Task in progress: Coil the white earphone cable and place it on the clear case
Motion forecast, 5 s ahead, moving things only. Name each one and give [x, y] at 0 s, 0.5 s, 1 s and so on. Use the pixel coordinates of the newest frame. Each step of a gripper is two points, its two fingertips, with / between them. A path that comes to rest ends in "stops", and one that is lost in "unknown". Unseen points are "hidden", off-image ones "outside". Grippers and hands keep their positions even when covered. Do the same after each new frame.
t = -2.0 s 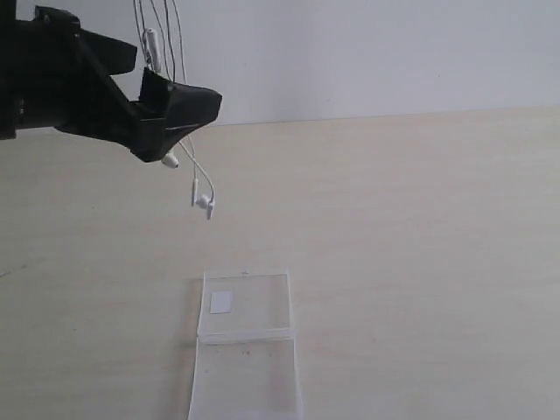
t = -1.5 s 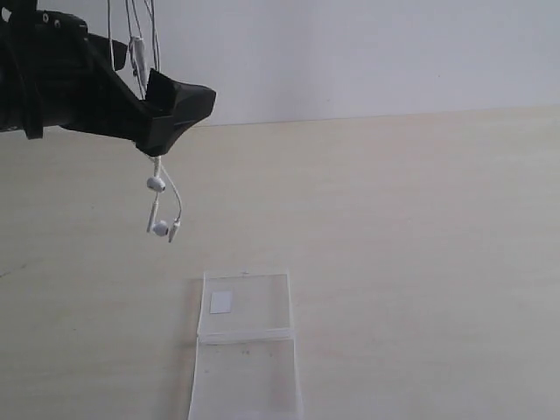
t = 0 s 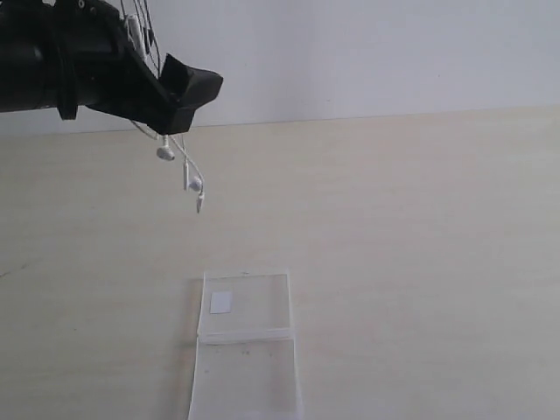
white earphone cable: [160, 92] [148, 86] [132, 87] [145, 91] [150, 89] [147, 89] [143, 84] [132, 80] [132, 80] [138, 84] [140, 86]
robot's left gripper: [153, 40]/[215, 82] [161, 45]/[198, 69] [175, 54]/[176, 54] [158, 29]/[203, 60] [169, 37]/[191, 52] [168, 36]/[191, 52] [169, 37]/[172, 39] [148, 23]/[151, 26] [141, 9]/[144, 11] [151, 23]/[154, 25] [161, 31]/[164, 33]
robot's right gripper: outside outside outside outside outside outside outside outside outside [195, 49]/[197, 49] [171, 61]/[216, 61]

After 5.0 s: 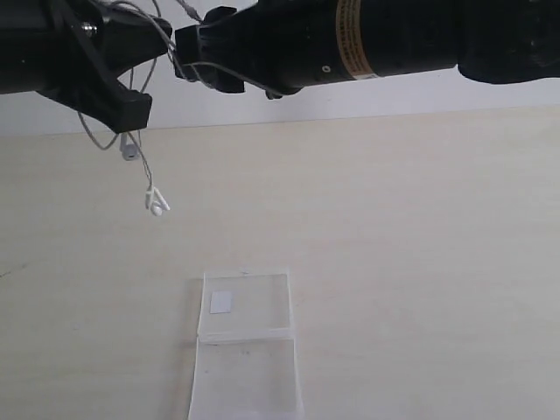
white earphone cable: [140, 86] [107, 142] [98, 168] [96, 169] [90, 180] [105, 180] [172, 221] [201, 243] [229, 264] [252, 280] [251, 289]
robot's left gripper: [161, 31]/[164, 33] [109, 135]/[111, 137] [90, 142]/[92, 144] [91, 153]/[93, 156] [71, 178]/[72, 180] [67, 151]/[68, 153] [172, 188]/[173, 191] [217, 234]/[218, 236] [239, 247]/[240, 249] [246, 265]/[247, 268] [249, 279]/[250, 281]
robot's right gripper: [171, 61]/[216, 61] [180, 99]/[234, 92] [178, 166]/[229, 154] [154, 180]/[212, 162] [123, 112]/[197, 108] outside [372, 139]/[373, 139] [474, 135]/[475, 135] stops

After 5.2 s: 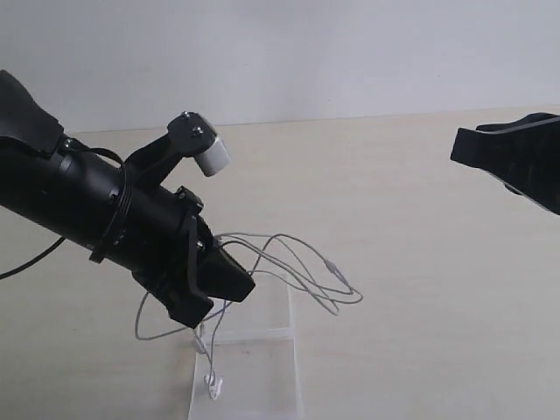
white earphone cable: [250, 297] [256, 310] [255, 313] [243, 326] [229, 342] [233, 340] [238, 336] [235, 336] [224, 337] [221, 338] [218, 339]
robot's left gripper: [246, 286]/[248, 288] [260, 301]/[261, 303] [261, 338]/[263, 339] [263, 326]/[265, 326] [244, 348]/[246, 348] [246, 340]/[248, 340] [236, 345]/[258, 340] [221, 351]/[263, 343] [199, 353]/[243, 350] [175, 362]/[221, 365] [177, 376]/[225, 383]

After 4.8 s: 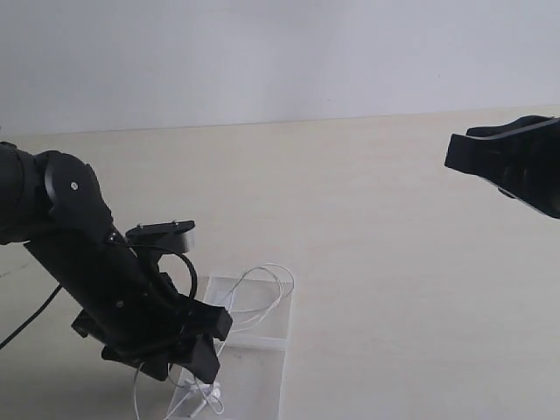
robot's left gripper: [168, 376]/[215, 379] [163, 355]/[211, 371] [190, 346]/[238, 366] [200, 310]/[247, 335] [185, 253]/[221, 277] [115, 63]/[116, 63] [86, 45]/[87, 45] [94, 84]/[95, 84] outside outside outside
robot's right gripper: [465, 140]/[465, 140] [465, 140]/[465, 140] [462, 141]/[463, 141] [454, 143]/[454, 143] [454, 143]/[454, 143] [468, 139]/[468, 139] stops

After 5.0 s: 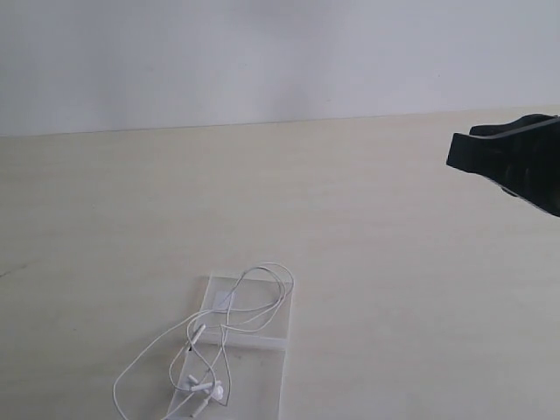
robot's right gripper: [469, 139]/[469, 139] [469, 139]/[469, 139] [469, 139]/[469, 139] [469, 139]/[469, 139] [475, 131]/[476, 131] outside outside outside outside outside outside

